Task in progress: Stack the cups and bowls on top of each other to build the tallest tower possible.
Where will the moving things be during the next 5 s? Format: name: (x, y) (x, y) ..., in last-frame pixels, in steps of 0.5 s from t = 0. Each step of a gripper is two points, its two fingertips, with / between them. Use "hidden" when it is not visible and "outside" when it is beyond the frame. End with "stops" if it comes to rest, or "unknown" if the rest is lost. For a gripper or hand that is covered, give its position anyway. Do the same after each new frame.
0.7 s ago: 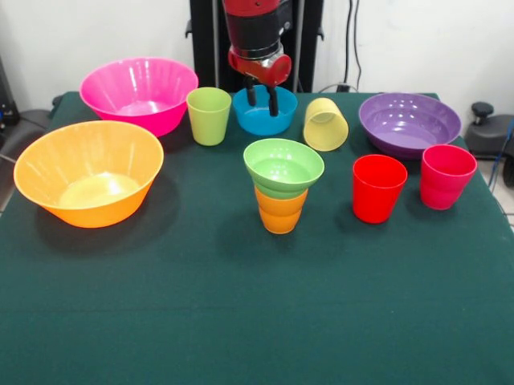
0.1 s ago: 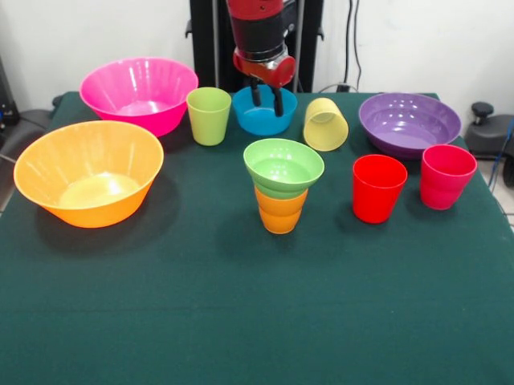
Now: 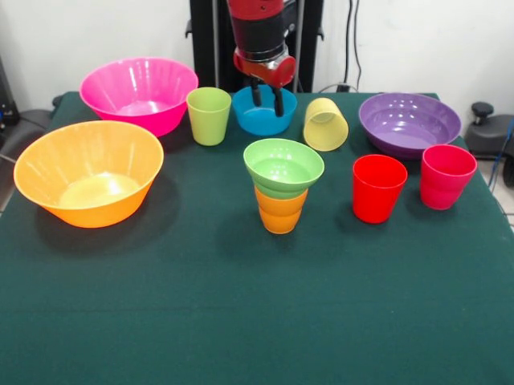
gripper: (276, 115)/(260, 107) (279, 115)/(263, 107) (285, 117)/(269, 109) (286, 119)/(270, 112) (280, 120)/(265, 112) (279, 121)/(262, 114) (281, 122)/(264, 115) (283, 122)/(266, 115) (290, 122)/(273, 115) (296, 122)/(279, 115) (297, 120)/(280, 113)

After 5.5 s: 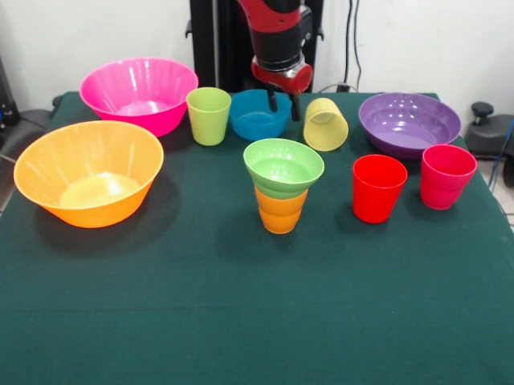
blue bowl: (259, 115) (254, 115) (252, 114) (251, 114) (251, 114) (249, 111) stops
gripper: (294, 120)/(278, 112) (287, 121)/(271, 113) (284, 120)/(268, 112) (283, 120)/(268, 112) (283, 122)/(268, 114) (280, 122)/(271, 117) (271, 120)/(270, 119) (270, 120)/(270, 119) (267, 120)/(266, 120) stops

